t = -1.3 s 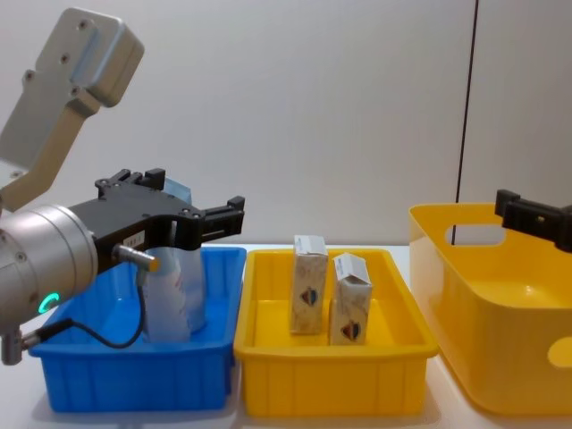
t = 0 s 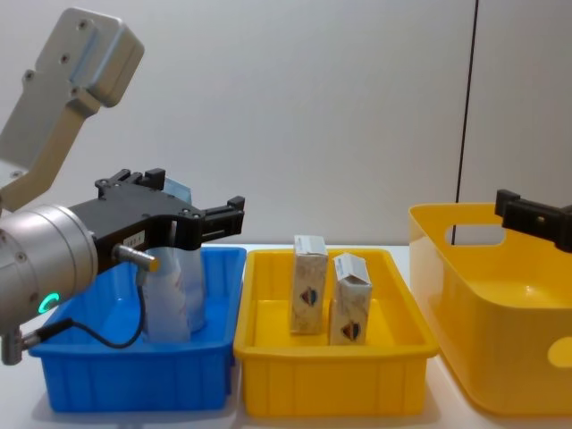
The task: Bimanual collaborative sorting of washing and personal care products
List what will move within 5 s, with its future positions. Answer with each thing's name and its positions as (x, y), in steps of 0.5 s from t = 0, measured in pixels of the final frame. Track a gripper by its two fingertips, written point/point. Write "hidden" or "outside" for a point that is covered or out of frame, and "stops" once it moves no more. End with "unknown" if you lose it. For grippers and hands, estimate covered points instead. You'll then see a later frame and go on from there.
right gripper: (500, 201)/(570, 189) (462, 196)/(527, 185) (423, 190)/(481, 181) (386, 192)/(437, 184) (354, 224)/(394, 214) (329, 251)/(363, 240) (317, 272)/(350, 260) (305, 293)/(338, 280) (306, 298)/(337, 285) (312, 297)/(339, 285) (320, 294)/(340, 284)

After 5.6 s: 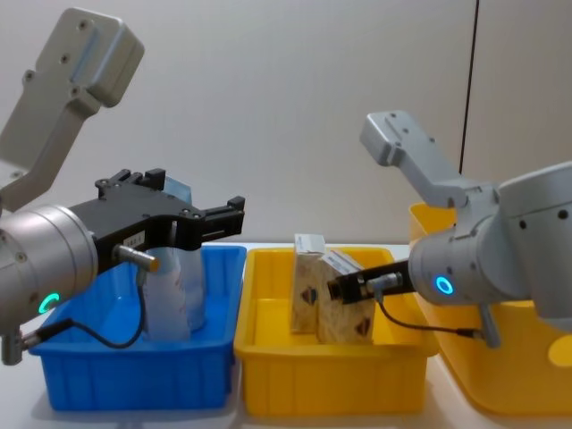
white soap box: (346, 298) (389, 217) (431, 135) (472, 97) (510, 126) (548, 155) (564, 216) (566, 299) (568, 349) stops
left gripper: (158, 175)/(239, 206) (158, 175)/(239, 206) (158, 175)/(239, 206) (158, 175)/(239, 206) (158, 175)/(239, 206) (158, 175)/(239, 206) (158, 176)/(238, 207) (157, 178)/(237, 209) (149, 193)/(230, 221) (122, 231)/(205, 251) (112, 251)/(194, 267)
right gripper: (330, 290)/(342, 282) (377, 204)/(391, 198) (425, 117)/(441, 113) (468, 77)/(485, 73) (507, 106)/(521, 103) (545, 135)/(557, 132) (555, 148)/(570, 145) (545, 150)/(570, 147) (539, 152)/(570, 148) stops

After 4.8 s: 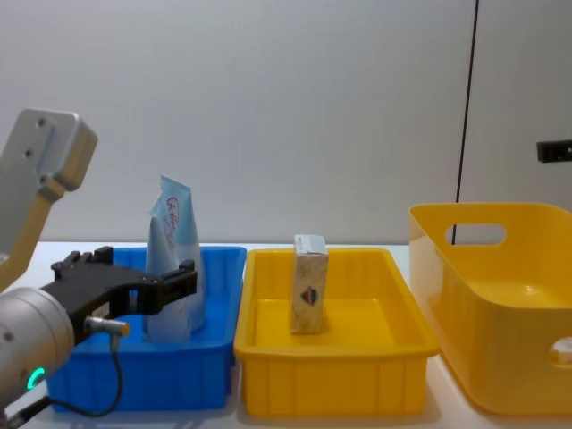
blue and white cleanser tube: (166, 271) (166, 271) (166, 271) (168, 270) (171, 270) (175, 270) (179, 270) (176, 269) (156, 259) (119, 206) (96, 87)
left gripper: (105, 254)/(189, 270) (121, 246)/(202, 262) (134, 236)/(212, 254) (147, 233)/(213, 250) (155, 234)/(208, 248) (161, 236)/(201, 246) (167, 238)/(194, 244) (164, 238)/(189, 243) (142, 224)/(169, 229) (102, 163)/(130, 167) (69, 39)/(97, 44)

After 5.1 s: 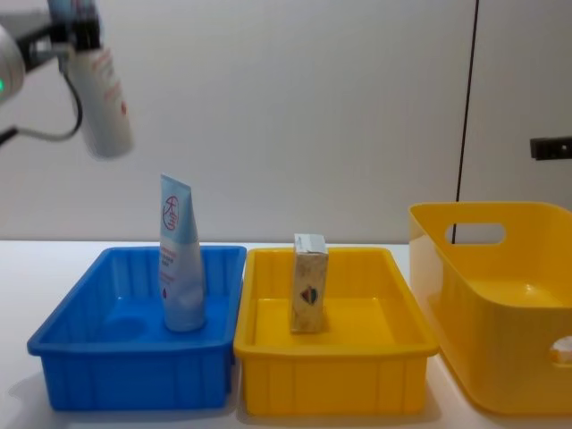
blue and white cleanser tube: (92, 63) (166, 23) (233, 4) (274, 13) (287, 24) (294, 36) (299, 43) (303, 46) stops
left gripper: (63, 13)/(91, 18) (144, 5)/(172, 7) (216, 0)/(243, 0) (258, 0)/(284, 0) (270, 0)/(295, 0) (274, 0)/(299, 0) (279, 0)/(303, 1) (283, 0)/(306, 3) stops
right gripper: (532, 149)/(570, 143) (480, 140)/(531, 121) (419, 145)/(472, 112) (361, 165)/(405, 118) (334, 165)/(374, 113) (316, 151)/(358, 99) (297, 133)/(341, 87) (281, 116)/(325, 78) (275, 103)/(318, 73) (276, 96)/(314, 71) (276, 94)/(313, 70)

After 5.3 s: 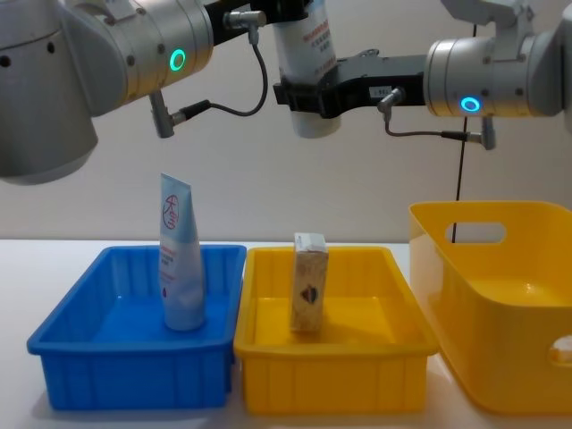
blue and white cleanser tube: (305, 48) (305, 48) (302, 50) (300, 50) (352, 26) (415, 9) (517, 25) (558, 71) (553, 129) (538, 156) (538, 161)
left gripper: (285, 0)/(308, 4) (285, 0)/(308, 4) (273, 0)/(324, 0) (261, 0)/(342, 0) stops
right gripper: (276, 93)/(313, 70) (277, 93)/(313, 70) (280, 95)/(314, 72) (280, 93)/(314, 71) (330, 65)/(365, 44) (391, 46)/(427, 27) (493, 64)/(528, 48) (542, 113)/(570, 99) (542, 168)/(567, 154) (527, 188)/(551, 174) (529, 191)/(553, 178)

